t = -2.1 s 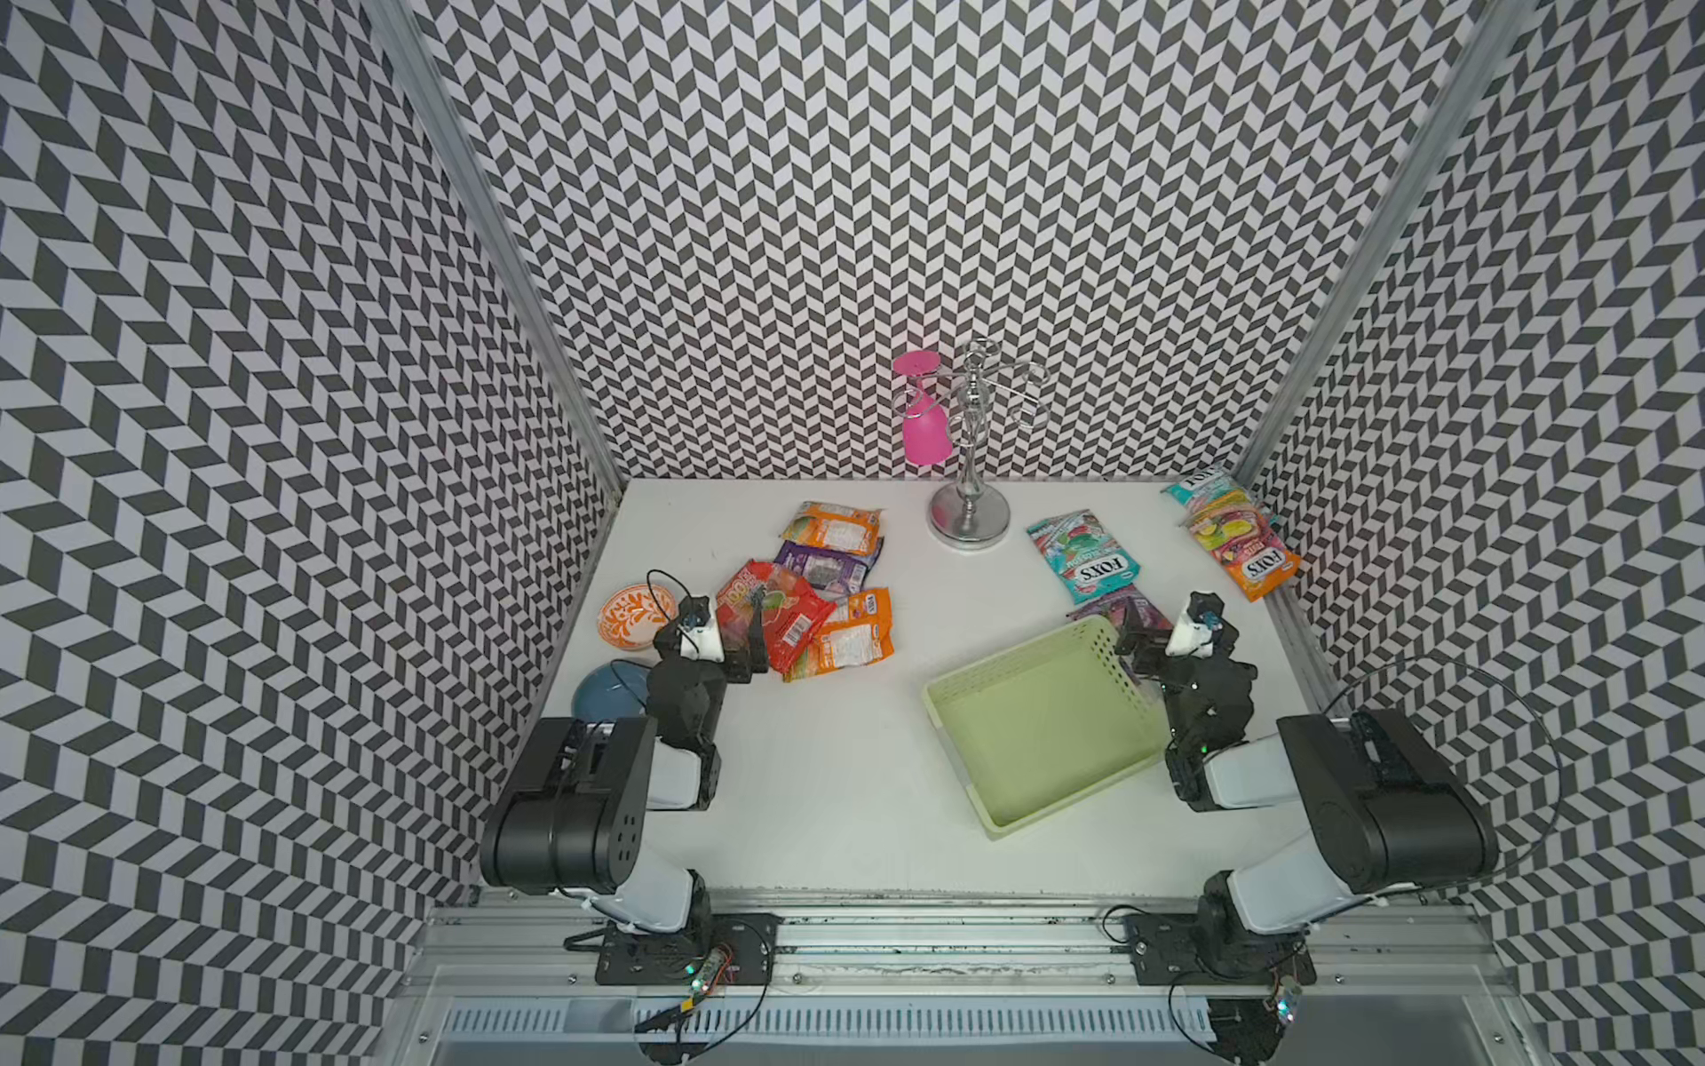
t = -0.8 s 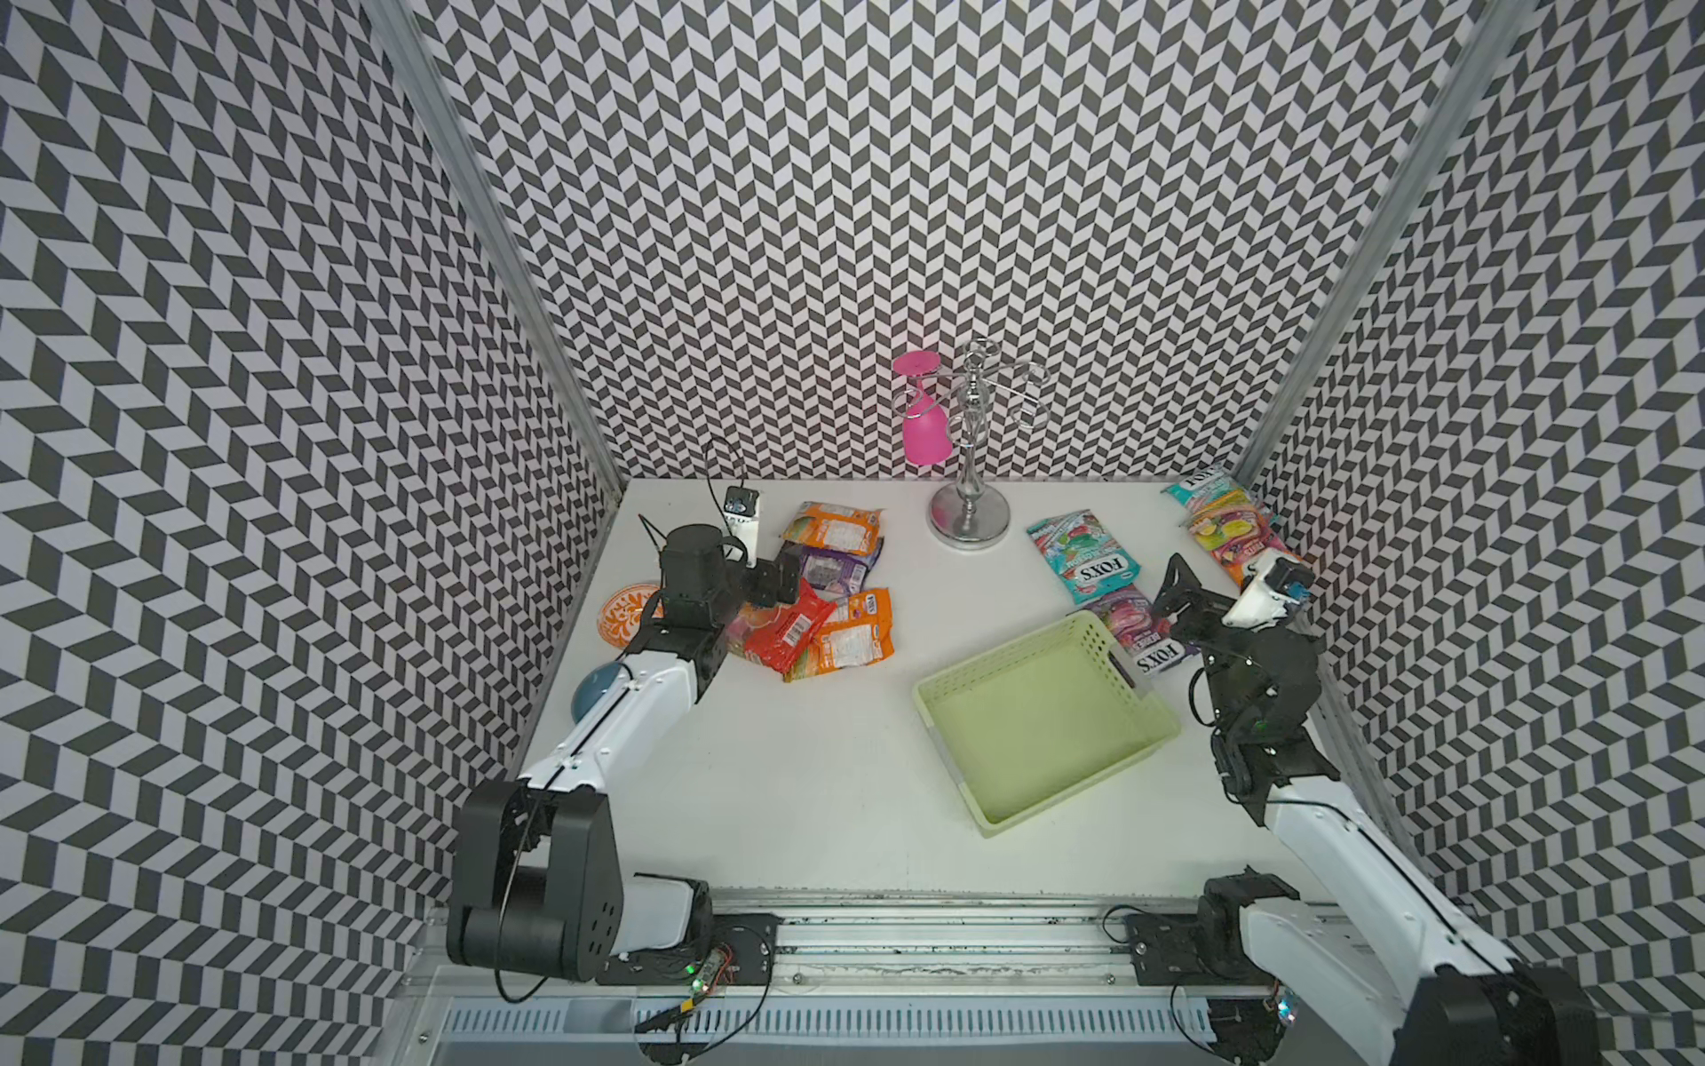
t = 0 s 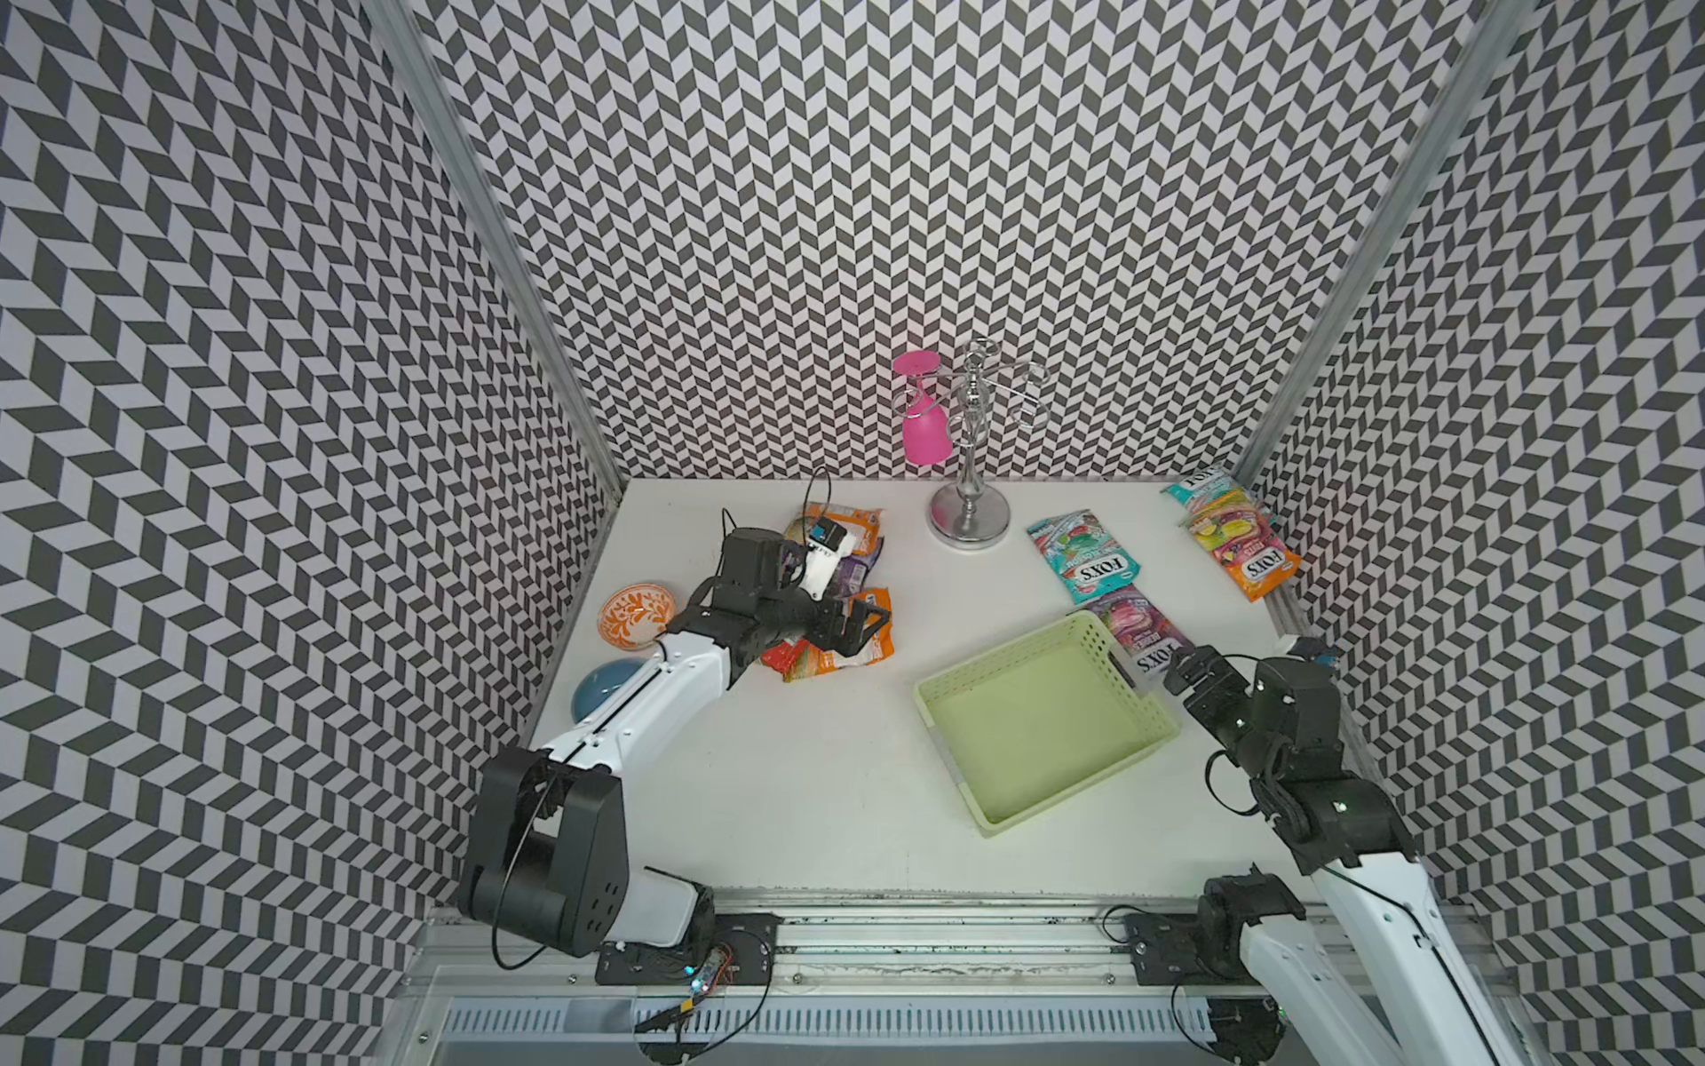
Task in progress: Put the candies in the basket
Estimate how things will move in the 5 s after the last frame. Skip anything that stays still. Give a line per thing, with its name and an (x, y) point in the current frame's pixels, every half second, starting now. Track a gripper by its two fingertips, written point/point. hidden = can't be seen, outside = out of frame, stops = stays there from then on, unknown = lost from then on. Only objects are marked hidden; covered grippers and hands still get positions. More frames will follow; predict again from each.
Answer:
light green plastic basket: (1044, 720) (1044, 720) (1044, 720) (1036, 717) (1025, 711) (1009, 697) (995, 688) (988, 685) stops
robot's left gripper: (842, 589)/(888, 617) (901, 625)/(943, 653) (927, 663)/(966, 688) (947, 680)/(982, 707) (948, 687)/(982, 718) (926, 691)/(962, 725) (857, 635)/(901, 661) (802, 600)/(855, 623) (775, 591)/(832, 613) stops
robot's right gripper: (1178, 652)/(1230, 702) (1164, 689)/(1215, 739) (1119, 706)/(1168, 751) (1089, 707)/(1135, 748) (1077, 665)/(1123, 702) (1051, 632)/(1096, 663) (1010, 605)/(1055, 630) (1008, 605)/(1057, 627) (1023, 651)/(1072, 670) (998, 666)/(1046, 683) (1033, 628)/(1091, 637)

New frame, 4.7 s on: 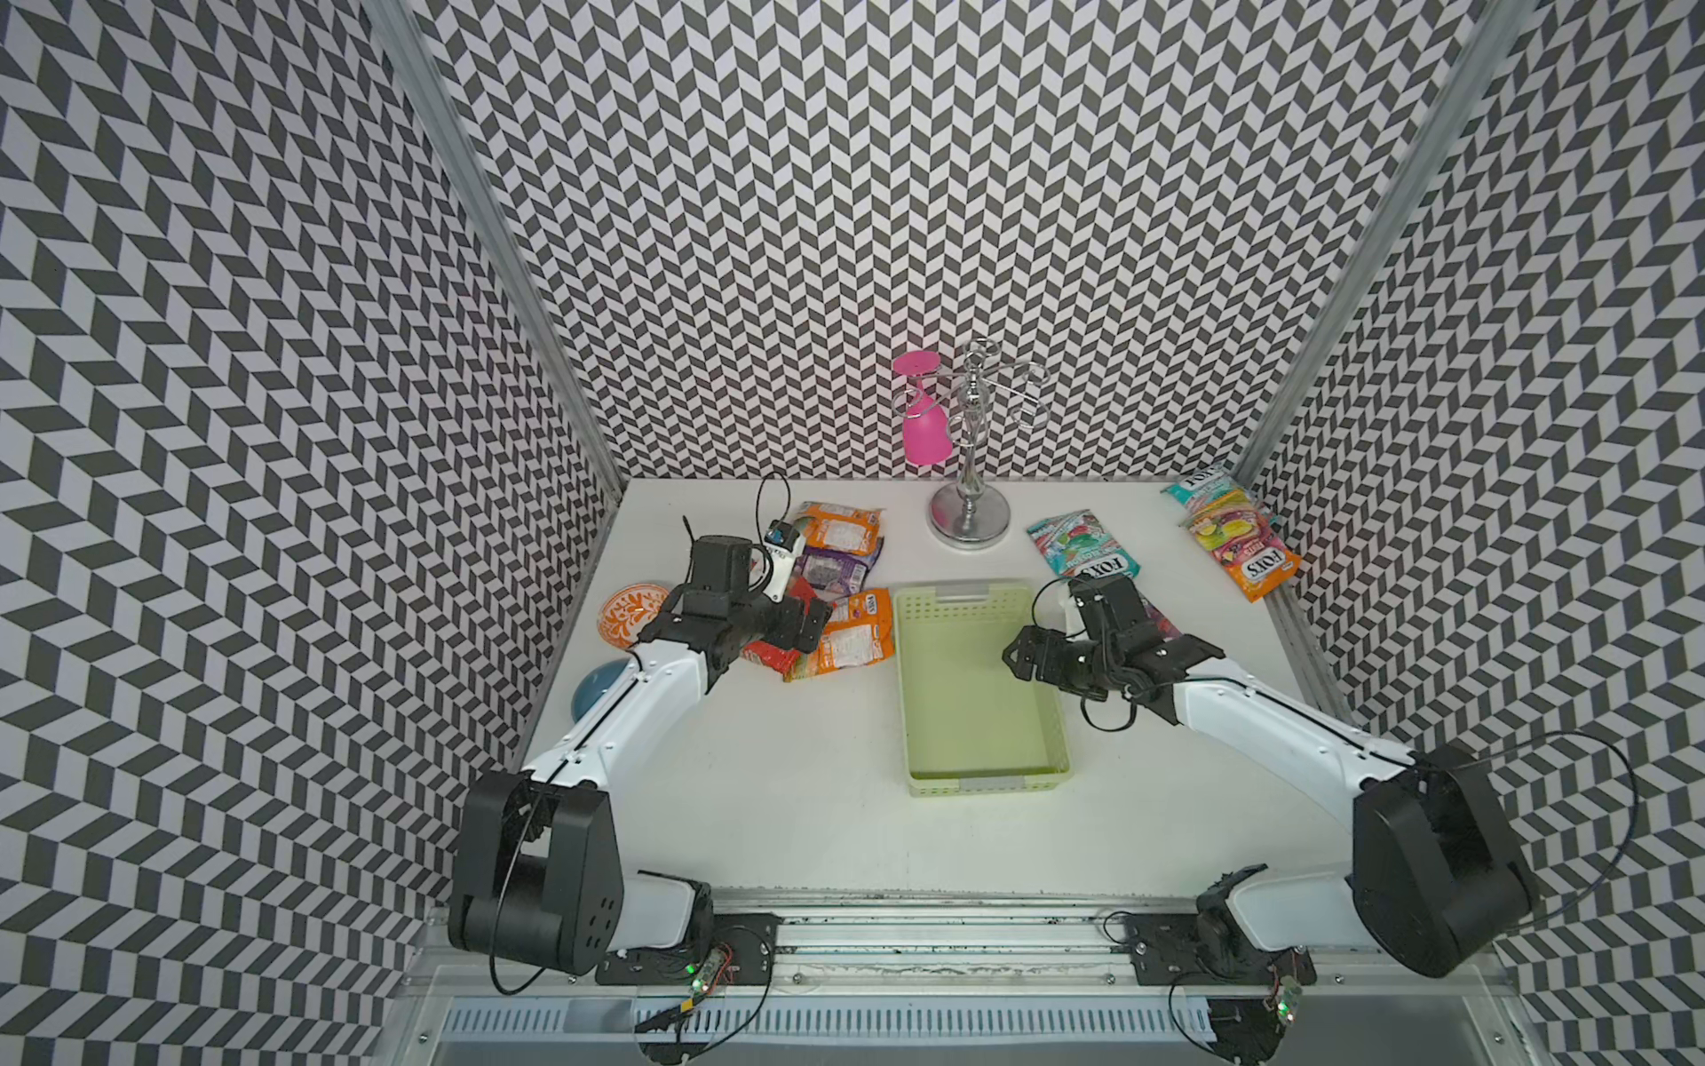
purple Fox's candy bag: (1124, 637) (1124, 637) (1124, 637) (1124, 637) (1124, 637) (1120, 626) hidden hidden hidden (959, 624) (957, 639)
robot's left gripper: (771, 589)/(829, 611) (768, 585)/(826, 607) (766, 584)/(824, 605) (766, 583)/(824, 605) (763, 583)/(822, 604) (762, 583)/(821, 603) (772, 582)/(828, 606) (800, 599)/(847, 644) (812, 624)/(850, 678) stops
robot's right gripper: (1003, 656)/(1054, 671) (1050, 627)/(1108, 634) (1078, 631)/(1131, 632) (1090, 645)/(1136, 641) (1106, 647)/(1120, 645) (1119, 638)/(1121, 638) (1111, 613)/(1114, 612) (1092, 583)/(1094, 582) (1020, 601)/(1021, 599) (994, 616)/(996, 614) (983, 632)/(984, 630)

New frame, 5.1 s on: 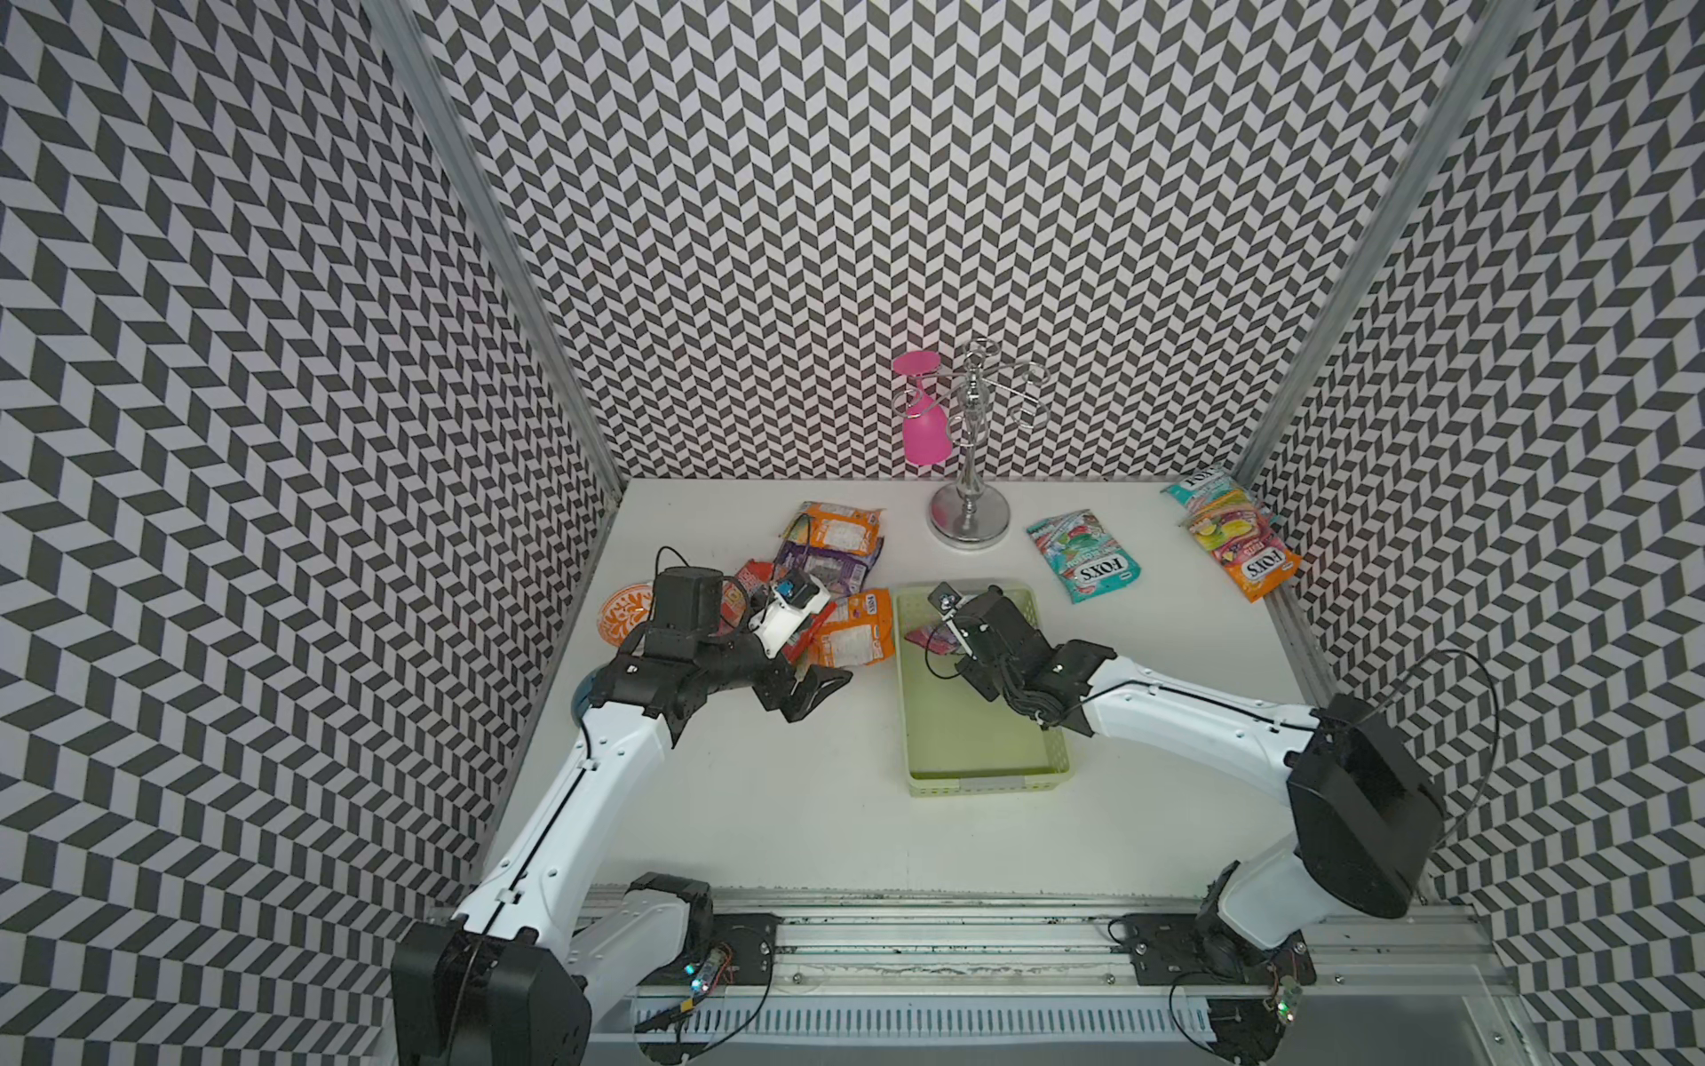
robot's left gripper: (810, 623)/(849, 676) (810, 623)/(849, 676) (811, 623)/(849, 676) (811, 623)/(849, 676) (811, 623)/(849, 675) (802, 618)/(844, 668) (800, 608)/(840, 663) (816, 624)/(841, 682) (837, 642)/(852, 694) stops
robot's right gripper: (982, 634)/(983, 633) (980, 628)/(982, 627) (958, 673)/(979, 653) (959, 678)/(982, 656) (958, 655)/(976, 642) (964, 660)/(981, 650) (992, 610)/(1018, 597) (1054, 606)/(1120, 591) (1078, 607)/(1155, 596) (1087, 603)/(1166, 595) (1090, 603)/(1169, 596)

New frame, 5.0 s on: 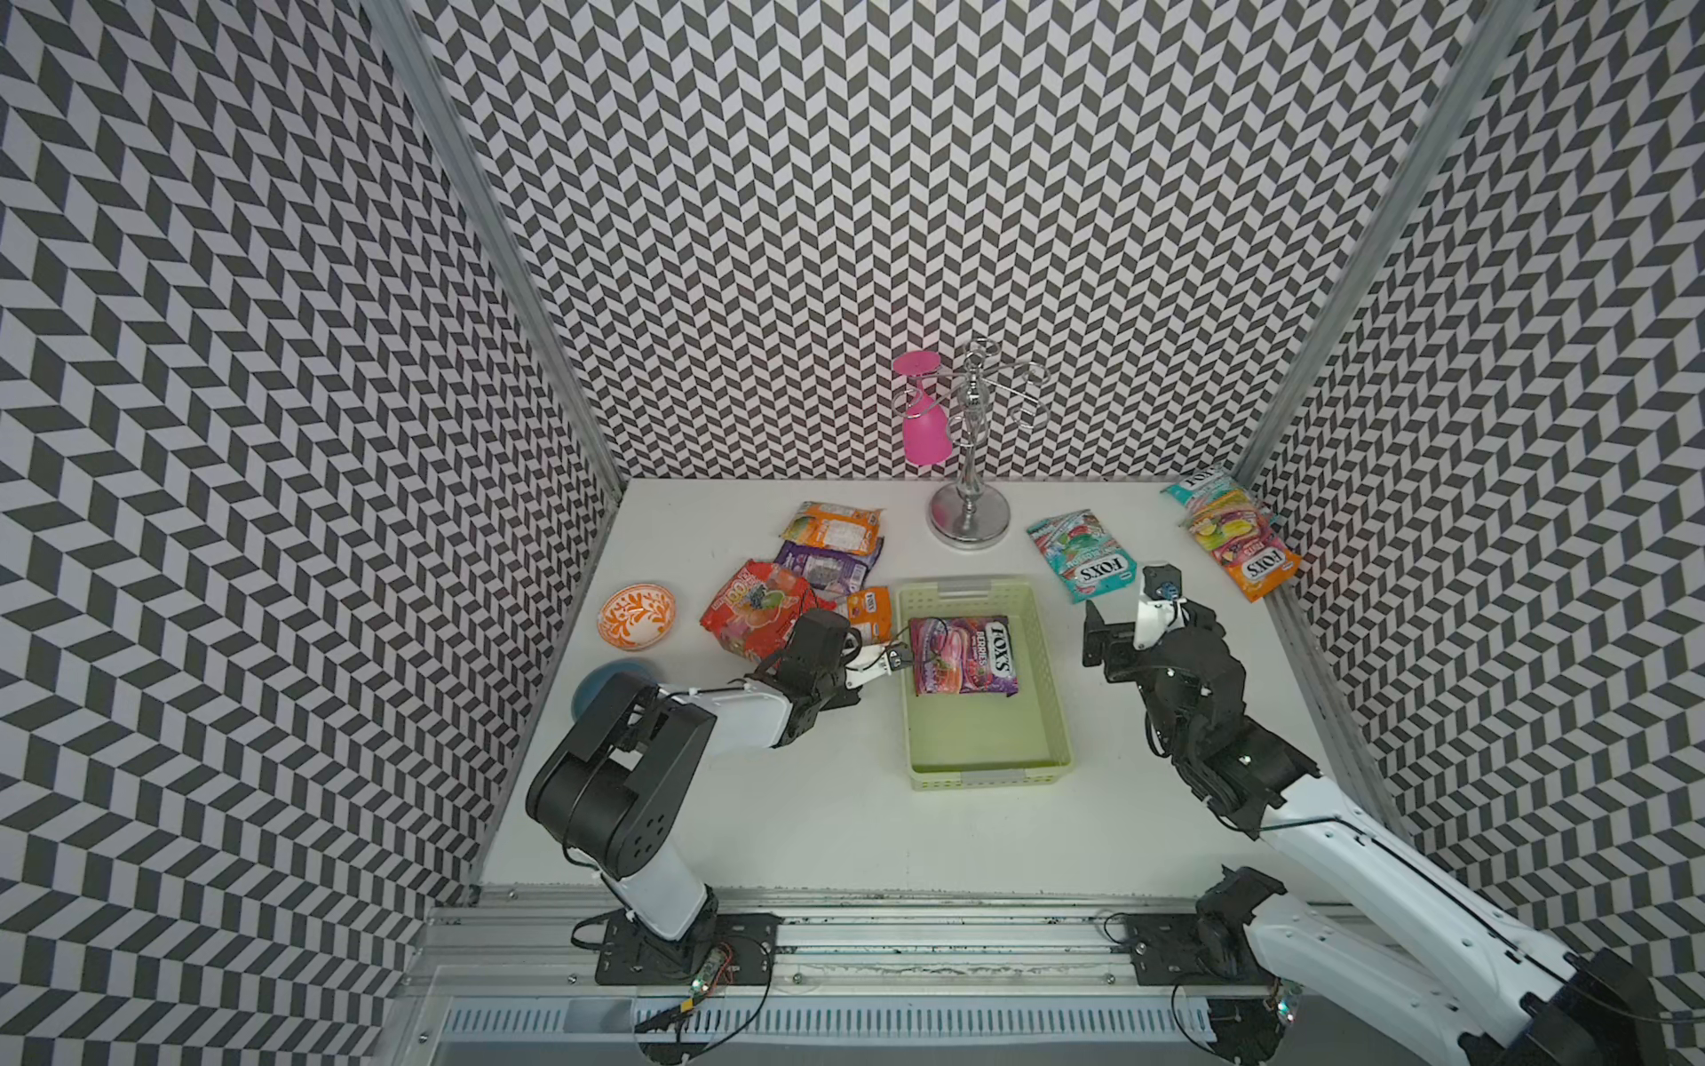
orange candy bag with white label: (839, 632) (835, 626) (865, 620) (911, 614) (954, 632) (969, 690) (975, 726) stops
robot's left gripper: (847, 647)/(850, 660) (832, 640)/(834, 644) (846, 586)/(848, 590) (898, 577)/(900, 582) (945, 628)/(947, 633) (971, 676)/(971, 681) (973, 679)/(977, 715) (948, 630)/(966, 695) (876, 598)/(910, 665) (829, 584)/(871, 639) (814, 577)/(858, 629)
robot's right gripper: (1089, 603)/(1169, 596) (1089, 603)/(1168, 596) (1085, 605)/(1163, 597) (1088, 604)/(1167, 598) (1094, 603)/(1173, 598) (1093, 604)/(1172, 599) (1090, 605)/(1169, 600) (1070, 614)/(1142, 598) (1023, 632)/(1083, 599) (1074, 531)/(1143, 528) (1149, 514)/(1217, 520)

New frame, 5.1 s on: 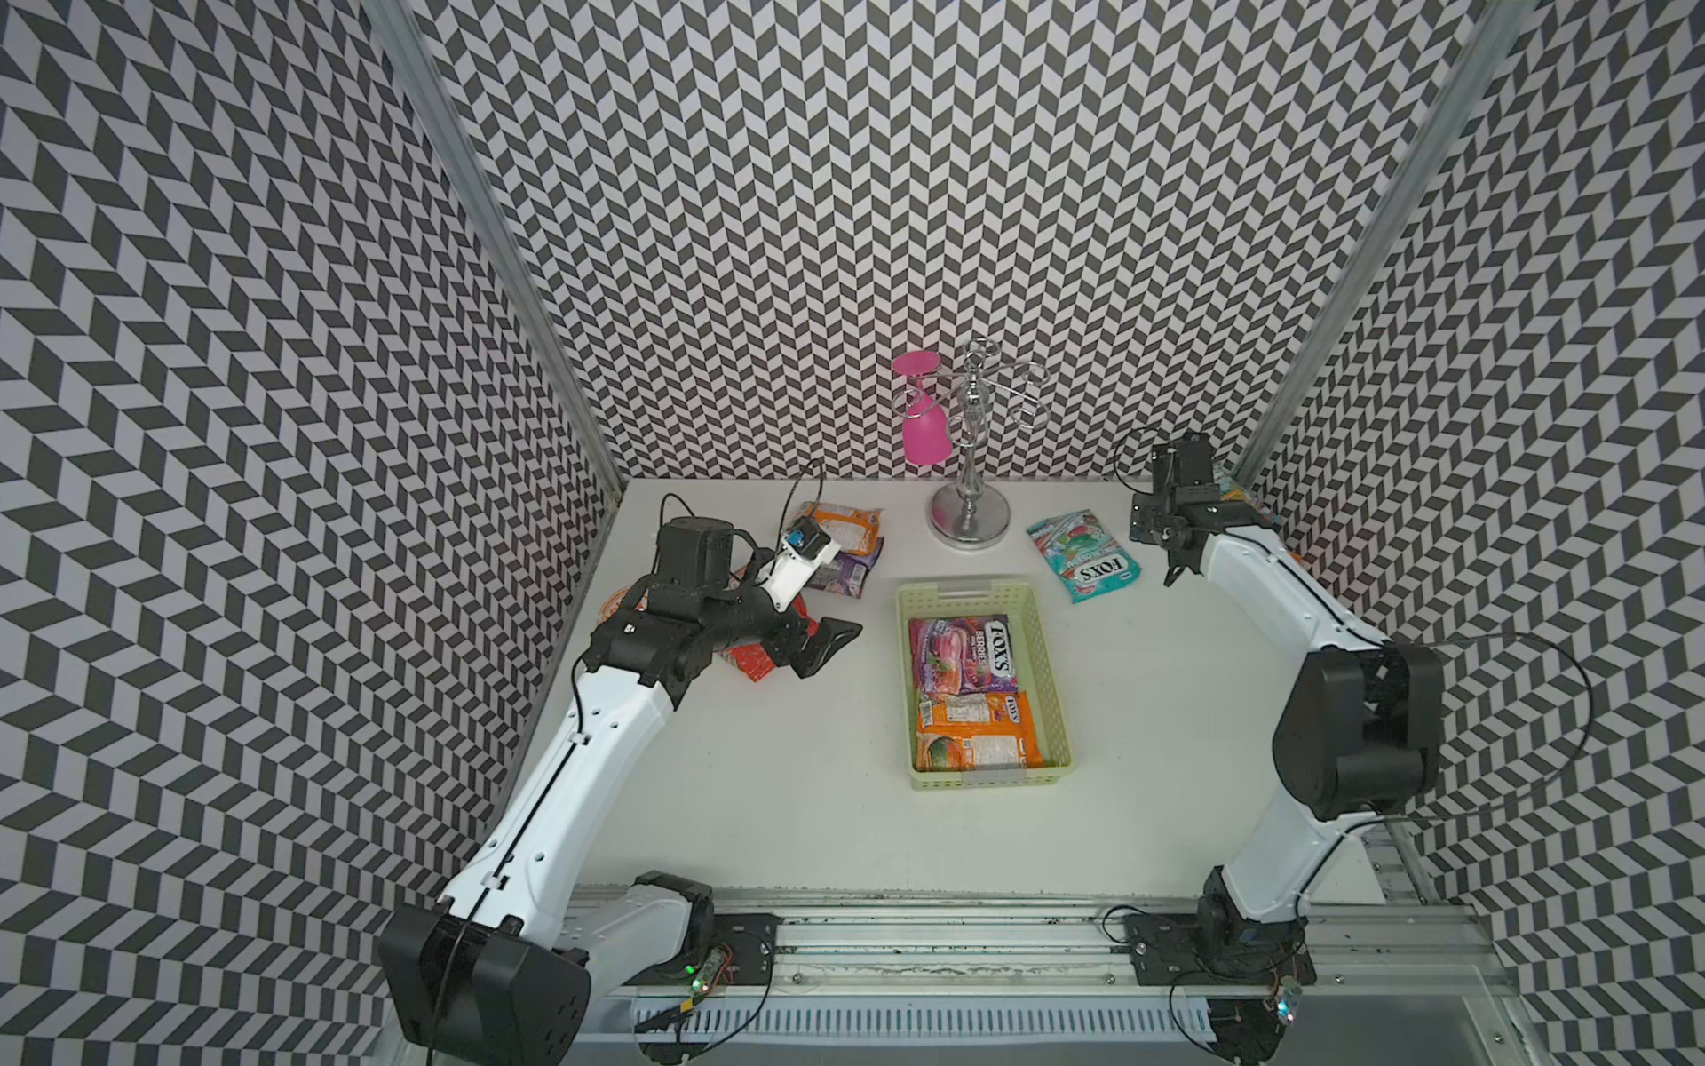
orange and yellow Fox's candy bag: (1241, 544) (1241, 544) (1241, 544) (1241, 545) (1241, 546) (1244, 546) (1239, 552) (1216, 564) (1193, 576) stops
robot's right gripper: (1157, 514)/(1224, 521) (1189, 525)/(1244, 532) (1200, 527)/(1250, 542) (1200, 523)/(1246, 544) (1190, 525)/(1228, 552) (1250, 513)/(1283, 541) (1200, 516)/(1227, 542) (1156, 537)/(1183, 561) (1143, 553)/(1176, 573) (1139, 572)/(1176, 584) (1163, 579)/(1171, 581)

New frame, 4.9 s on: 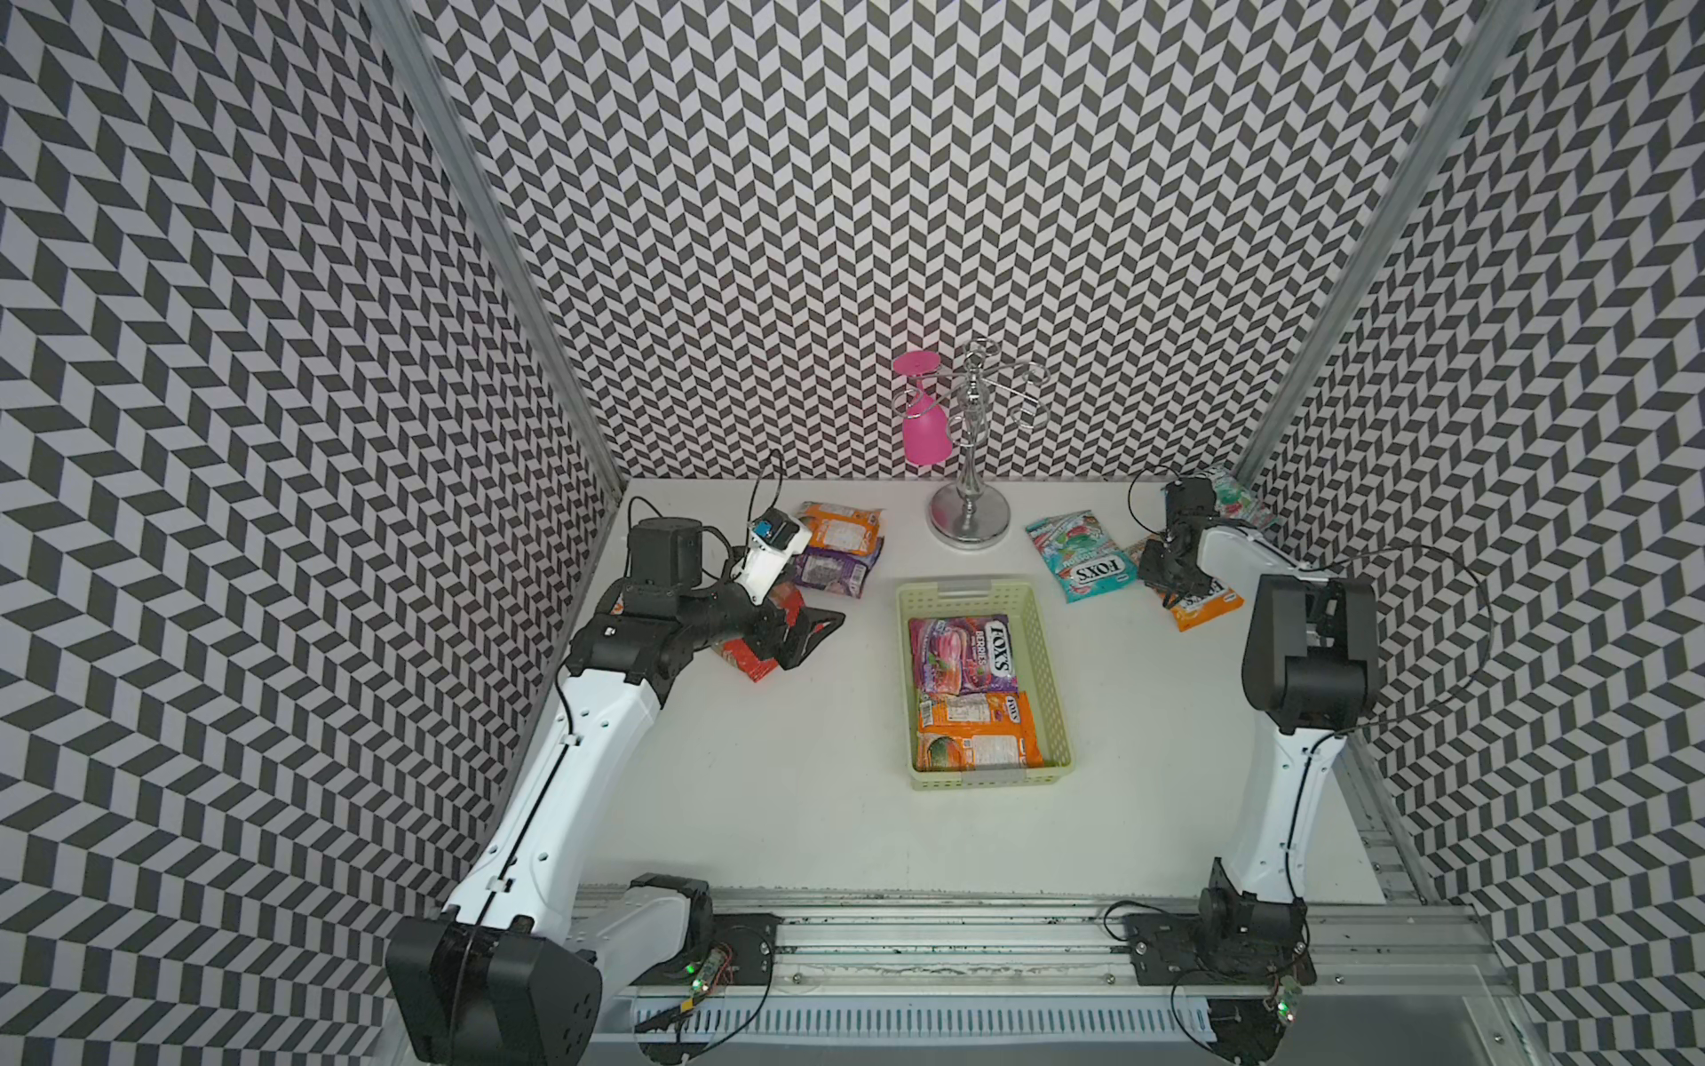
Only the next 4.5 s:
orange and yellow Fox's candy bag: (1191, 581) (1202, 586) (1197, 588) (1194, 589) (1195, 587) (1199, 584) (1125, 564) (1036, 583) (987, 621) (968, 628)
robot's right gripper: (1159, 579)/(1175, 583) (1176, 577)/(1179, 578) (1173, 560)/(1202, 566) (1152, 598)/(1193, 597) (1174, 594)/(1181, 594) (1174, 582)/(1181, 582) (1137, 560)/(1144, 559) (1052, 594)/(1057, 589) (1009, 633)/(1013, 626) (986, 619)/(989, 613)

